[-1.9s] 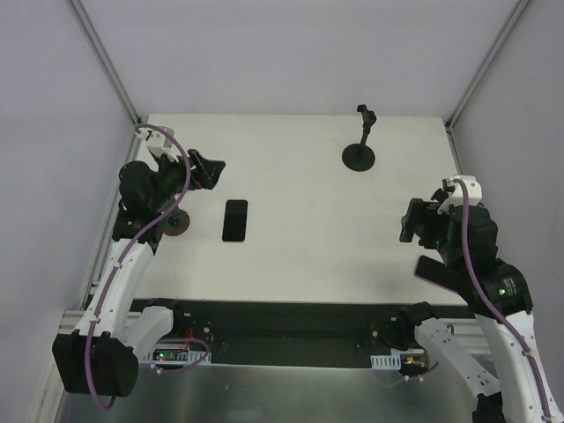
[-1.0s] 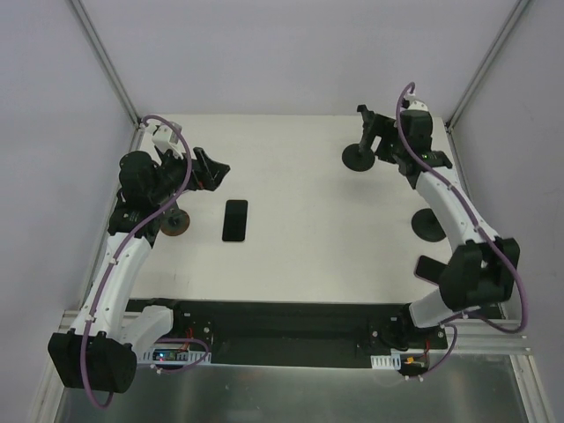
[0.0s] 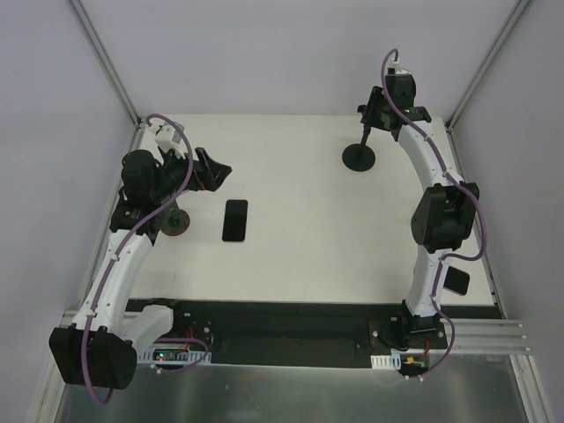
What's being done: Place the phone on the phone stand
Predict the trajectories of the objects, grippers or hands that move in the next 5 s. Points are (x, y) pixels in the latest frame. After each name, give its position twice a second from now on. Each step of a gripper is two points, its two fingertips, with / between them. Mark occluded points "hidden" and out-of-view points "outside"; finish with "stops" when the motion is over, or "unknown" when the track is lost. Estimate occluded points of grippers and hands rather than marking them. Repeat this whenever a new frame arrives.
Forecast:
black phone stand: (360, 144) (360, 144) (335, 178) (312, 216) (308, 223) (303, 235) stops
robot's left gripper: (206, 162)/(231, 166) (206, 163)/(231, 167) (208, 165)/(233, 168) (213, 177)/(239, 176) (212, 215)/(239, 215) (215, 233)/(244, 236) (222, 215)/(251, 219) (223, 217)/(251, 222) (226, 220)/(252, 224) (229, 220)/(249, 223) (226, 226)/(246, 229)
robot's right gripper: (365, 118)/(376, 121) (366, 121)/(372, 122) (341, 156)/(347, 155) (318, 200)/(322, 196) (313, 211)/(317, 206) (306, 224)/(314, 210) (315, 230)/(334, 211) (328, 240)/(351, 224) (334, 236)/(361, 226) (343, 233)/(371, 226) (335, 246)/(361, 239)

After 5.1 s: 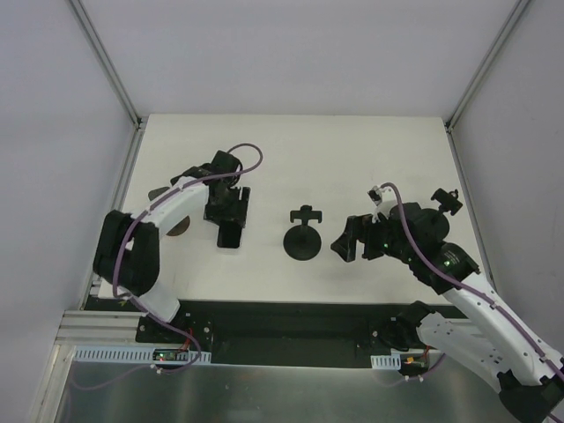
black phone with silver edge: (231, 226) (219, 217) (219, 225) (220, 226) (228, 233) (239, 242) (268, 255) (273, 271) (264, 263) (255, 254) (239, 249)
robot's left gripper: (224, 223)/(244, 224) (211, 213)/(232, 217) (212, 219)/(232, 227) (214, 221)/(232, 230) (215, 223)/(233, 231) (223, 227)/(243, 241) (249, 243)/(252, 256) (272, 261)/(271, 268) (277, 267)/(277, 271) (276, 257)/(276, 258) (240, 242)/(241, 243)
robot's right gripper: (332, 246)/(358, 238) (306, 238)/(325, 229) (237, 204)/(257, 197) (219, 210)/(236, 203) (223, 212)/(225, 211) (243, 223)/(244, 222) (273, 237)/(273, 235) (274, 252)/(274, 250) (272, 252)/(272, 250) (270, 257)/(278, 232) (319, 231)/(347, 224)

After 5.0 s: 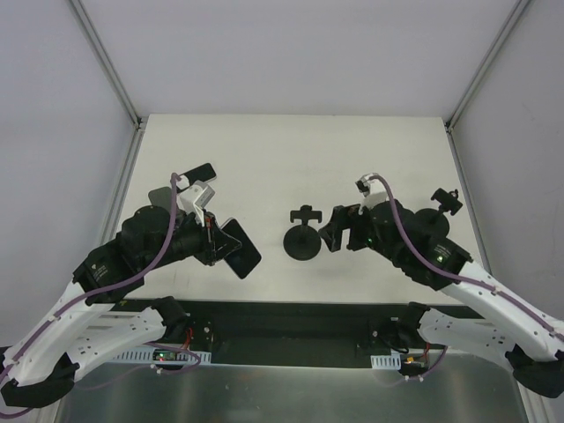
black phone stand: (303, 235) (303, 235) (301, 236) (298, 236) (284, 247) (274, 257) (267, 264) (271, 265) (284, 245) (284, 235) (265, 215)
black phone with silver edge: (240, 249) (237, 251) (242, 251) (257, 249) (274, 241) (281, 239) (282, 244) (281, 244) (284, 225) (280, 214) (266, 200)
robot's left gripper: (241, 242)/(242, 242) (236, 245)/(237, 246) (240, 247)/(241, 248) (255, 246)/(256, 246) (290, 229)/(290, 230) (295, 249)/(295, 250) (292, 244)/(292, 246) (292, 244)/(292, 245) (287, 223)/(288, 224) (284, 215)/(284, 217) (272, 195)/(272, 196)
robot's right gripper: (320, 231)/(347, 223) (314, 220)/(331, 216) (313, 217)/(323, 214) (318, 216)/(318, 216) (295, 227)/(295, 226) (283, 230)/(283, 229) (283, 233)/(283, 232) (286, 235)/(286, 234) (297, 221)/(297, 221) (300, 222)/(301, 222) (307, 253)/(337, 237)

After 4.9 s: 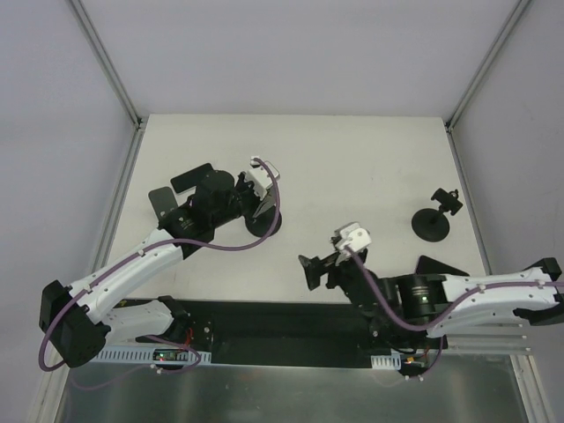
black phone stand: (264, 213) (278, 223) (279, 224) (279, 225) (279, 225) (280, 224) (286, 221) (292, 218) (321, 205) (410, 161) (450, 162)
black phone with silver edge: (264, 199) (278, 207) (281, 205) (282, 204) (282, 204) (282, 204) hidden hidden hidden hidden hidden
robot's left gripper: (271, 195)/(272, 196) (282, 206)/(283, 207) (277, 194)/(291, 216) (219, 166)/(248, 183) (189, 162)/(224, 170) (189, 162)/(227, 170) (189, 162)/(228, 170) (189, 162)/(227, 170) (188, 162)/(226, 170) (197, 165)/(233, 173) (209, 169)/(243, 178)
robot's right gripper: (300, 255)/(330, 238) (313, 248)/(343, 234) (296, 246)/(324, 230) (282, 219)/(313, 204) (267, 209)/(298, 194) (263, 205)/(294, 190) (266, 201)/(291, 189) (269, 198)/(294, 188) (310, 171)/(337, 171) (421, 115)/(445, 130) (467, 113)/(483, 131)

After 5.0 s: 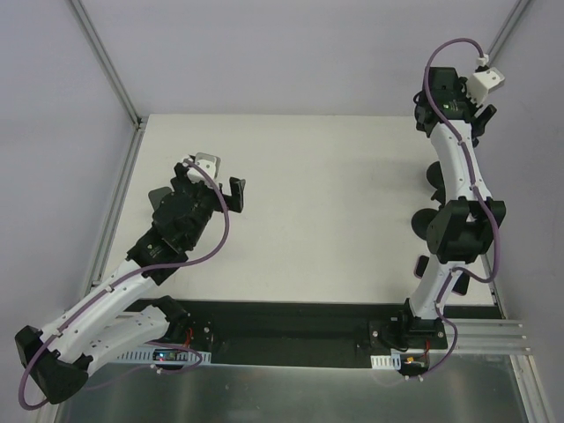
black phone stand: (435, 217) (435, 217) (435, 217) (435, 217) (435, 217) (435, 217) (435, 217) (435, 216) (419, 214) (358, 220) (335, 225)
robot's left gripper: (209, 169)/(243, 178) (218, 173)/(250, 183) (218, 173)/(250, 182) (217, 173)/(249, 182) (211, 169)/(244, 178) (229, 170)/(260, 185) (238, 174)/(268, 191) (241, 175)/(269, 192) (241, 176)/(269, 193) (239, 175)/(268, 191) (236, 174)/(265, 190)
robot's right gripper: (468, 113)/(485, 131) (475, 124)/(487, 143) (470, 122)/(481, 141) (465, 115)/(479, 139) (461, 139)/(483, 165) (451, 197)/(479, 221) (447, 208)/(468, 222) (448, 208)/(456, 213) (443, 208)/(444, 208) (378, 212)/(380, 212) (348, 214)/(349, 214)

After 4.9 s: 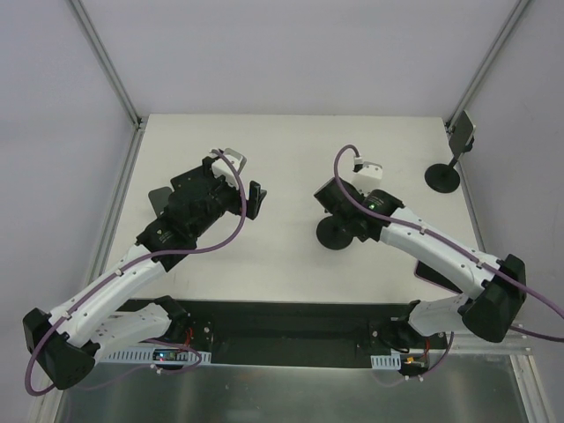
black phone stand: (336, 225) (328, 224) stops
black phone with purple edge: (441, 275) (441, 275) (441, 275) (441, 275) (441, 275) (442, 272) (442, 261) (440, 255) stops
robot's right gripper: (352, 215)/(353, 215) (321, 204)/(351, 211) (366, 195)/(399, 206) (440, 244)/(452, 276) (448, 267)/(446, 299) (448, 255)/(446, 285) (442, 243)/(445, 272) (422, 231)/(434, 258) (441, 238)/(447, 268) (449, 248)/(450, 278) (438, 220)/(447, 247)

